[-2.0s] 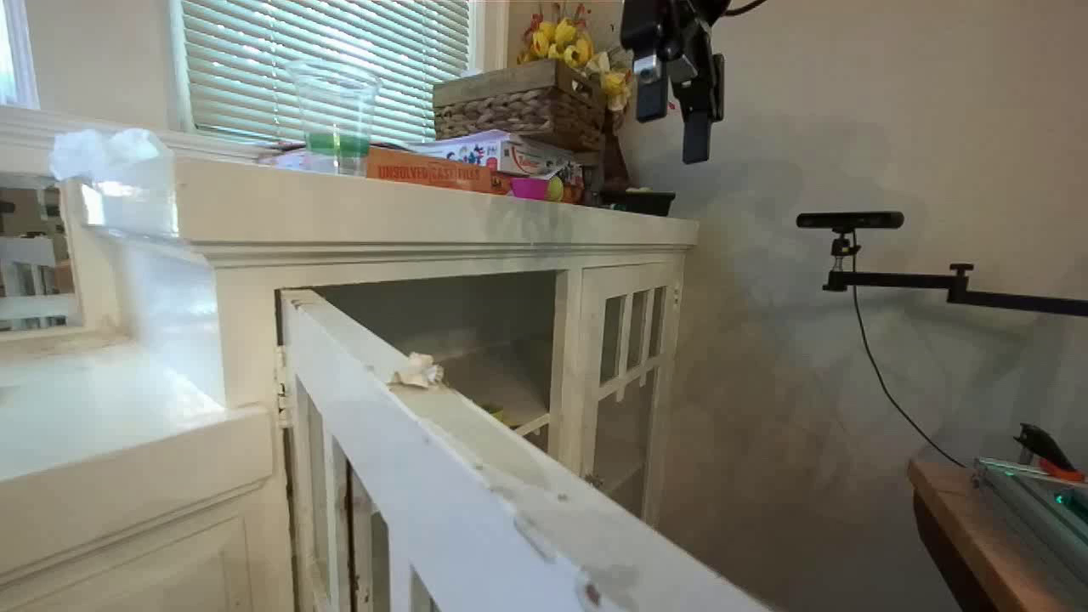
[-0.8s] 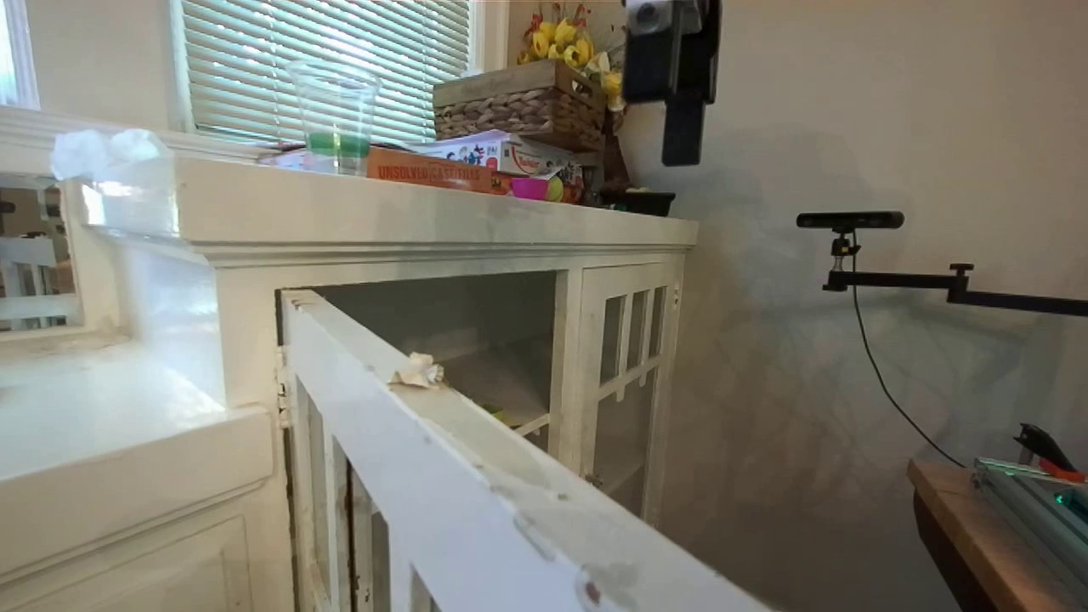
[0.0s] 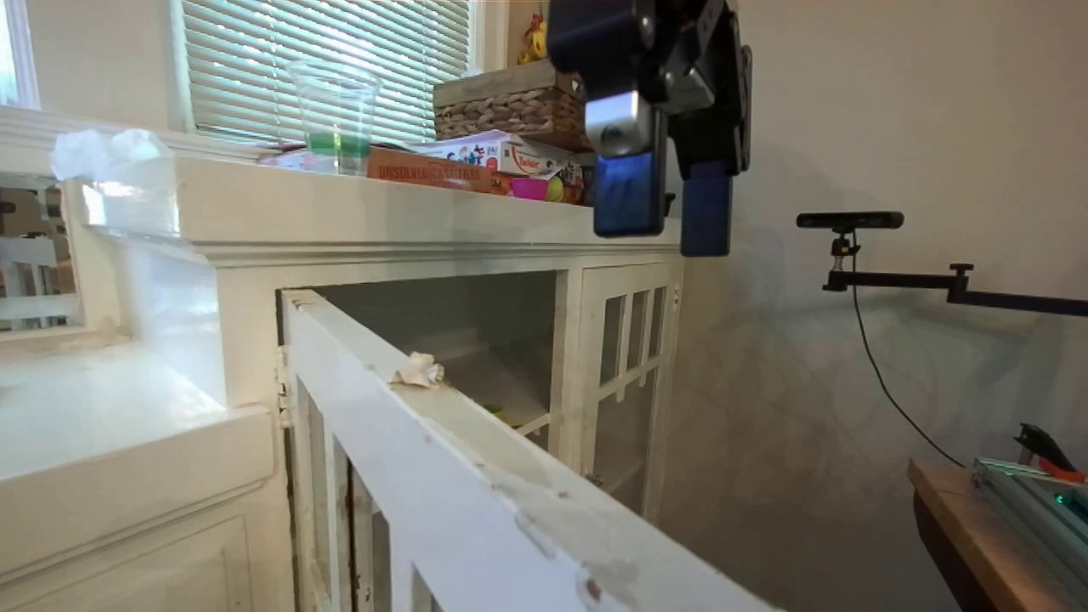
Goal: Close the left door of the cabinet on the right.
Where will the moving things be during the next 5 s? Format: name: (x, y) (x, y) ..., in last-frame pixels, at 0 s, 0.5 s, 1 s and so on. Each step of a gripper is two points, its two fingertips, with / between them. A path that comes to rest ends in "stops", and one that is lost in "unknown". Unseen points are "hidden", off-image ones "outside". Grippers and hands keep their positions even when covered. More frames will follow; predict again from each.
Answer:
white glass-paned cabinet door: (456, 500) (456, 500) (456, 500) (456, 500) (456, 500) (461, 500) (537, 501) (591, 488) (599, 474) (576, 466) (565, 462)
gripper: (702, 253)/(630, 236) (697, 253)/(622, 236) (734, 279)/(611, 274) (725, 386)/(513, 410) (695, 475)/(445, 539) (686, 482)/(473, 565) (655, 425)/(500, 475) (688, 347)/(567, 382) (754, 280)/(666, 324) (786, 230)/(705, 275) (800, 185)/(703, 212)

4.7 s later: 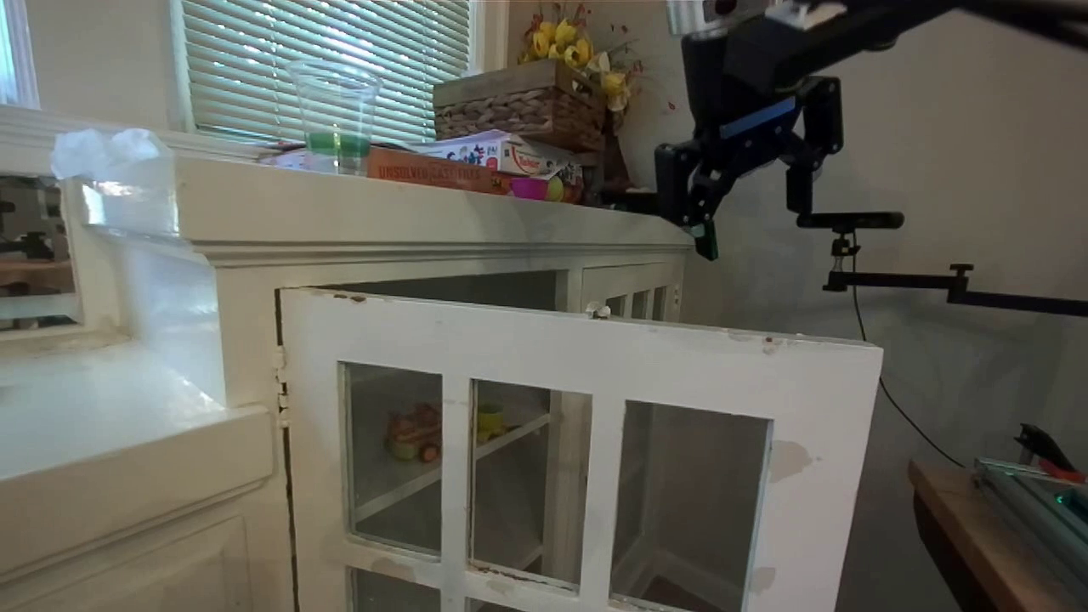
white glass-paned cabinet door: (566, 462) (565, 462) (564, 461) (562, 461) (556, 460) (542, 457) (521, 454) (500, 452) (485, 450) stops
gripper: (792, 210)/(707, 251) (801, 193)/(700, 208) (764, 341)/(668, 347) (716, 428)/(618, 436) (693, 423)/(598, 424) (675, 383)/(588, 379) (677, 323)/(603, 313) (686, 302)/(617, 292) (687, 294)/(621, 280) (685, 293)/(620, 276) (682, 289)/(620, 269)

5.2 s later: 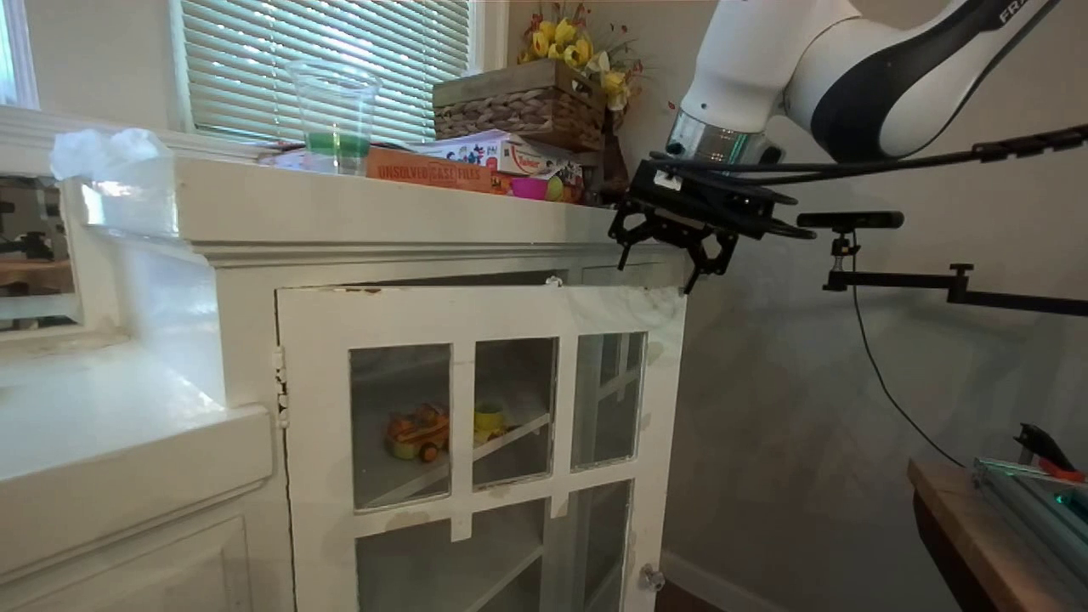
white glass-paned cabinet door: (476, 449) (471, 447) (479, 449) (498, 451) (505, 452) (505, 452) (503, 452) (497, 451) (491, 450) (455, 445) (427, 444)
gripper: (683, 289)/(622, 267) (680, 290)/(626, 266) (688, 294)/(629, 273) (719, 280)/(648, 265) (701, 220)/(619, 195) (696, 286)/(611, 266) (699, 350)/(624, 349) (699, 339)/(630, 341) (691, 318)/(626, 319) (675, 289)/(612, 278) (674, 316)/(600, 300)

